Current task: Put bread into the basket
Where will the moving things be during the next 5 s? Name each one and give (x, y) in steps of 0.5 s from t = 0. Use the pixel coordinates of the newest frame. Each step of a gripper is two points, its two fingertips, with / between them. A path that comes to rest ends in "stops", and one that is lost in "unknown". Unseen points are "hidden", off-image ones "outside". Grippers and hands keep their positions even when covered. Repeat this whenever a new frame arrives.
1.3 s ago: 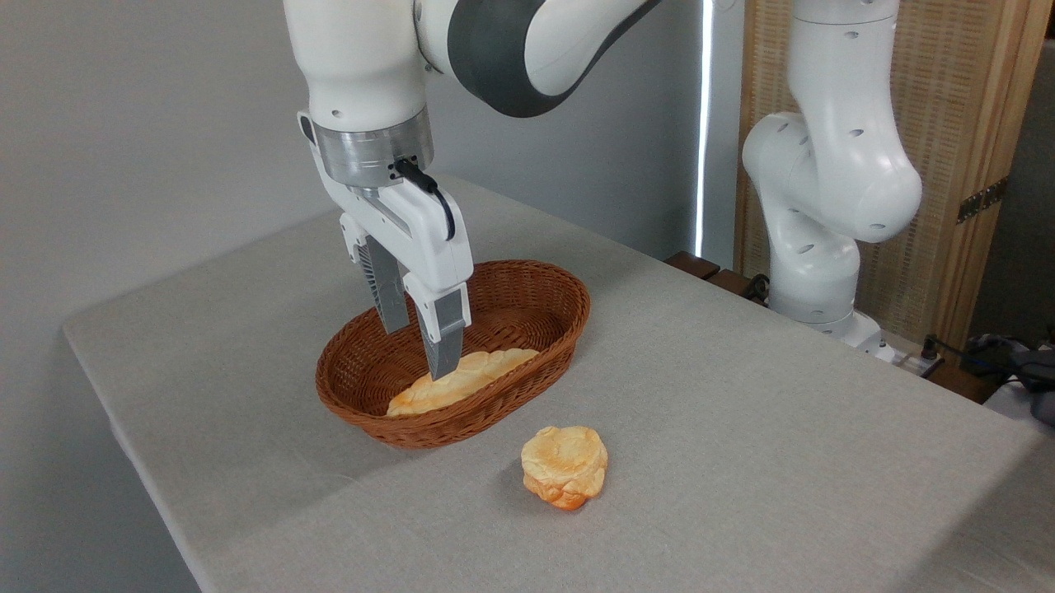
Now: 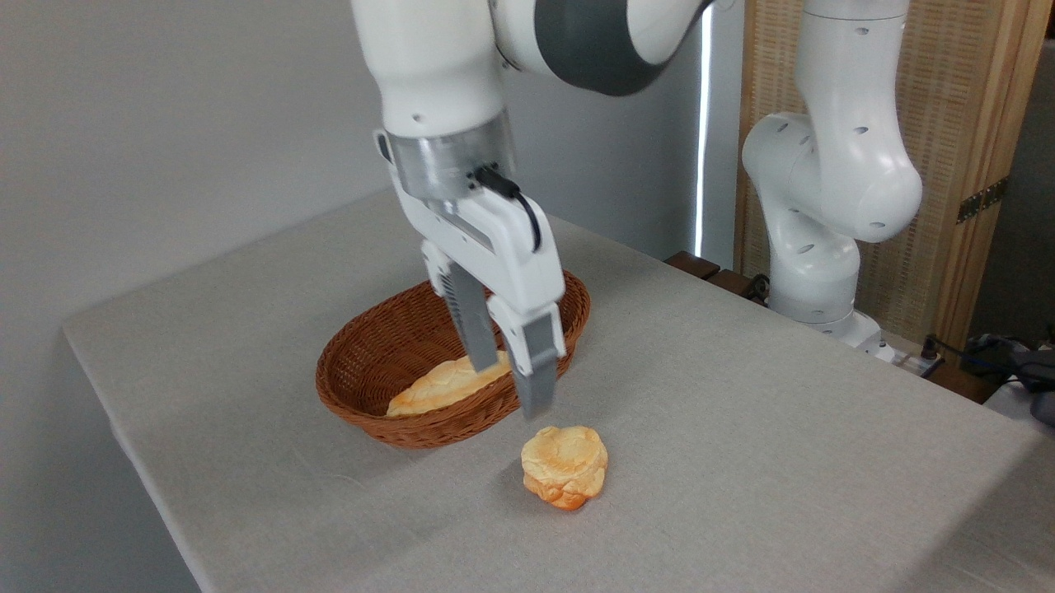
round bread roll: (564, 466) (564, 466) (564, 466) (560, 461) (561, 458) (562, 456) (533, 434) (485, 401) (443, 364) (418, 337) (420, 369)
robot gripper: (485, 367)/(537, 415) (560, 428)/(600, 476) (560, 428)/(597, 476) (551, 437)/(582, 483) (553, 439)/(581, 479) (556, 441)/(579, 474) (528, 419)/(551, 451) (480, 383)/(505, 414) (438, 345)/(464, 375) (410, 313)/(440, 345) (406, 315)/(450, 361)

